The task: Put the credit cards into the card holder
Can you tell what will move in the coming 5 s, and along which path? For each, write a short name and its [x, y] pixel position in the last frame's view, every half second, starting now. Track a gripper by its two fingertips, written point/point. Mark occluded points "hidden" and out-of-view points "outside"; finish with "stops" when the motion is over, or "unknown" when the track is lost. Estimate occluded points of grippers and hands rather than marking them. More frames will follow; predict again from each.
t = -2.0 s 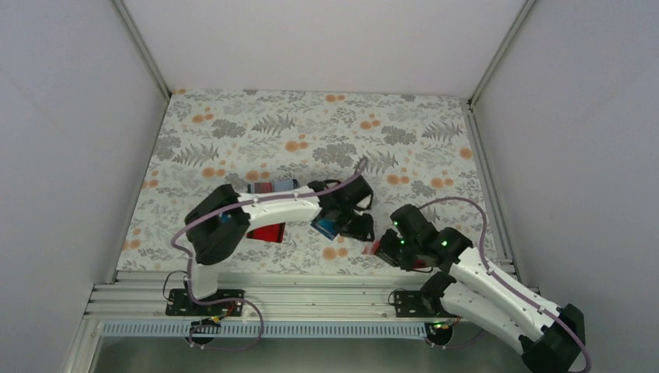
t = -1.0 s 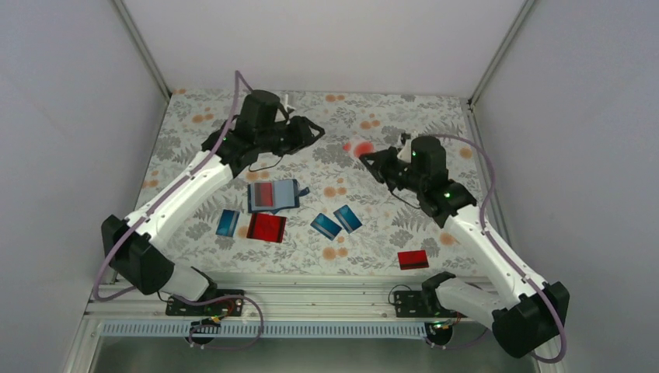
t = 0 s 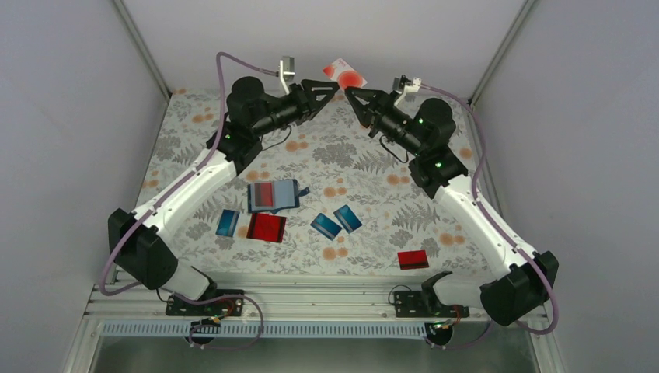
white card with red circles: [345, 75] [338, 75] [320, 88] [266, 139] [260, 174] [262, 189] [263, 191] [265, 191] [268, 194] [270, 197] [272, 199]
robot's left gripper: [333, 92]/[337, 86] [336, 82]/[338, 79] [325, 83]/[325, 83] [265, 149]/[265, 149] [256, 175]/[256, 175] [262, 186]/[262, 186] [265, 189]/[265, 189] [266, 188]/[266, 188] [266, 190]/[266, 190] [271, 193]/[271, 193] [276, 194]/[276, 194]
robot's right gripper: [347, 89]/[347, 90] [341, 90]/[341, 91] [339, 89]/[341, 104] [322, 148]/[336, 156] [299, 185]/[314, 185] [307, 191]/[310, 190] [308, 192]/[309, 192] [309, 193]/[310, 192] [309, 193]/[310, 193] [312, 193]/[313, 193] [314, 196]/[315, 196]

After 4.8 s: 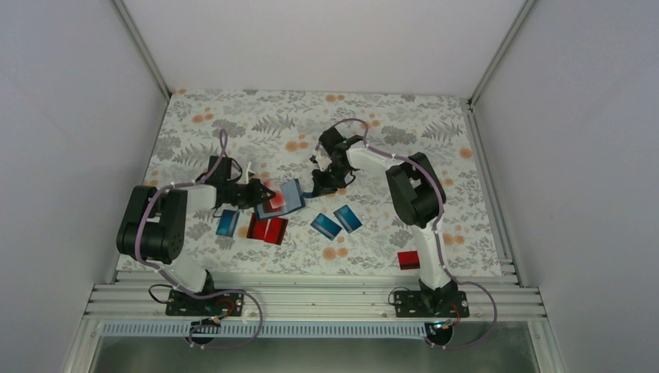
robot's right gripper: [314, 196]/[315, 195] [314, 196]/[316, 196] [303, 190]/[315, 189] [299, 187]/[306, 186] [296, 197]/[298, 197] stops

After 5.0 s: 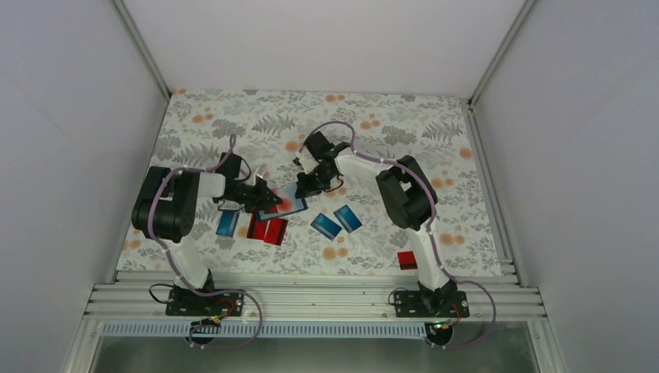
white card with red circles: [280, 204] [281, 204] [277, 204] [265, 204] [256, 205] [253, 205] [253, 205] [251, 205] [250, 205] [253, 205] [262, 206]
dark blue card holder: [280, 201] [280, 201] [276, 202] [264, 203] [254, 205] stops
robot's left gripper: [281, 202]/[281, 202] [283, 201]/[283, 201] [277, 203]/[286, 197] [265, 204]/[283, 196] [253, 205]/[279, 197] [252, 205]/[278, 197] [252, 205]/[278, 197] [248, 203]/[275, 197] [240, 202]/[268, 197] [244, 202]/[271, 197] [254, 205]/[281, 199]
robot's right gripper: [297, 197]/[298, 197] [298, 196]/[299, 196] [302, 195]/[305, 195] [301, 194]/[306, 194] [295, 195]/[305, 195] [283, 198]/[291, 198] [288, 201]/[289, 201] stops

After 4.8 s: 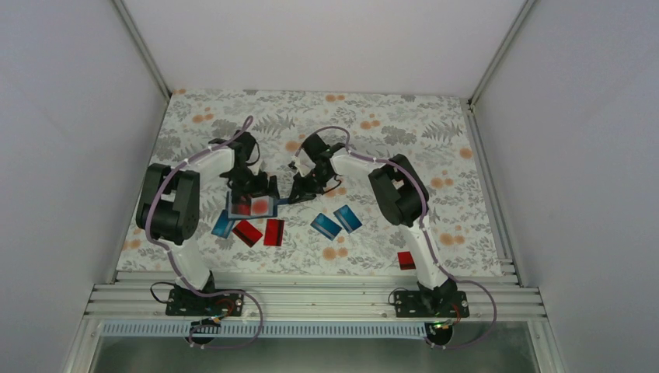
white card with red circles: [258, 206] [270, 205] [276, 203] [278, 201] [281, 199] [284, 193] [286, 190] hidden hidden hidden [283, 184]
dark blue card holder: [252, 204] [260, 205] [265, 204] [267, 202] [270, 199] [276, 193] [281, 190] [283, 191] [285, 190] [282, 188] [279, 184]
robot's left gripper: [252, 203]/[279, 198] [263, 205]/[289, 197] [243, 195]/[270, 186] [239, 223]/[264, 209] [245, 214]/[268, 200] [249, 192]/[272, 180] [269, 183]/[291, 177] [283, 189]/[302, 184] [282, 179]/[290, 176] [274, 176]/[278, 175] [254, 173]/[267, 168]
robot's right gripper: [291, 202]/[292, 202] [296, 200]/[297, 200] [303, 199]/[304, 199] [304, 200]/[305, 200] [306, 200]/[307, 200] [306, 198]/[307, 198] [305, 197]/[306, 197] [310, 192]/[310, 192] [309, 191]/[310, 191] [306, 185]/[307, 185] [306, 186]/[307, 186]

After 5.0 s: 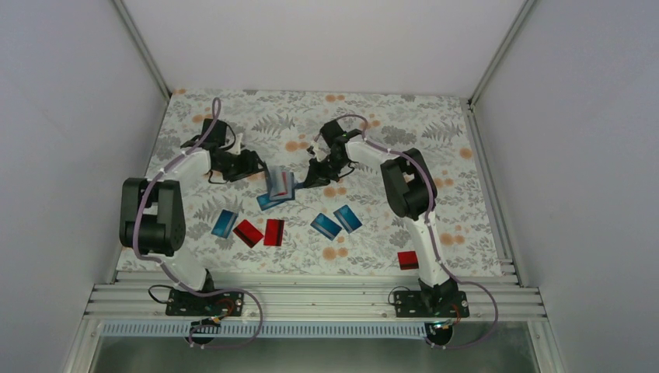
robot's left gripper: [252, 173]/[266, 168] [253, 183]/[260, 180] [270, 183]/[277, 181] [275, 179]/[284, 179] stops
robot's right gripper: [306, 186]/[307, 186] [305, 184]/[306, 184] [302, 178]/[303, 178] [299, 176]/[300, 176] [290, 179]/[294, 180] [285, 176]/[293, 179] [286, 172]/[292, 174] [287, 172]/[291, 174] [290, 176]/[290, 176] stops

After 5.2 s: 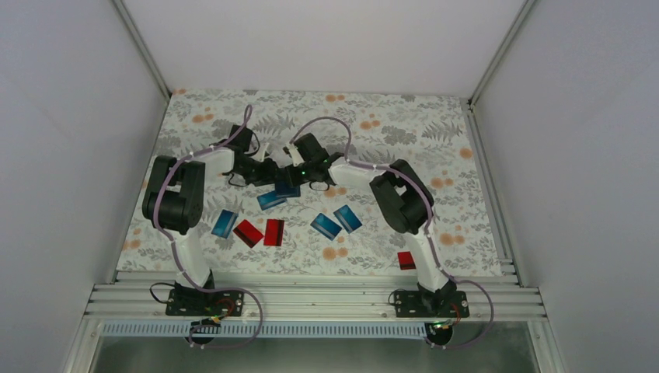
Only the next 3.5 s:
robot's left gripper: [278, 181]/[285, 179] [278, 182]/[285, 180] [278, 182]/[285, 180] [270, 178]/[278, 177] [265, 183]/[273, 181] [246, 155]/[265, 151] [209, 155]/[235, 152] [205, 170]/[230, 170]
robot's right gripper: [285, 180]/[286, 180] [284, 181]/[284, 181] [285, 184]/[286, 183] [280, 180]/[281, 180] [277, 182]/[278, 182] [283, 154]/[305, 148] [380, 129]/[411, 134] [409, 166]/[439, 172]

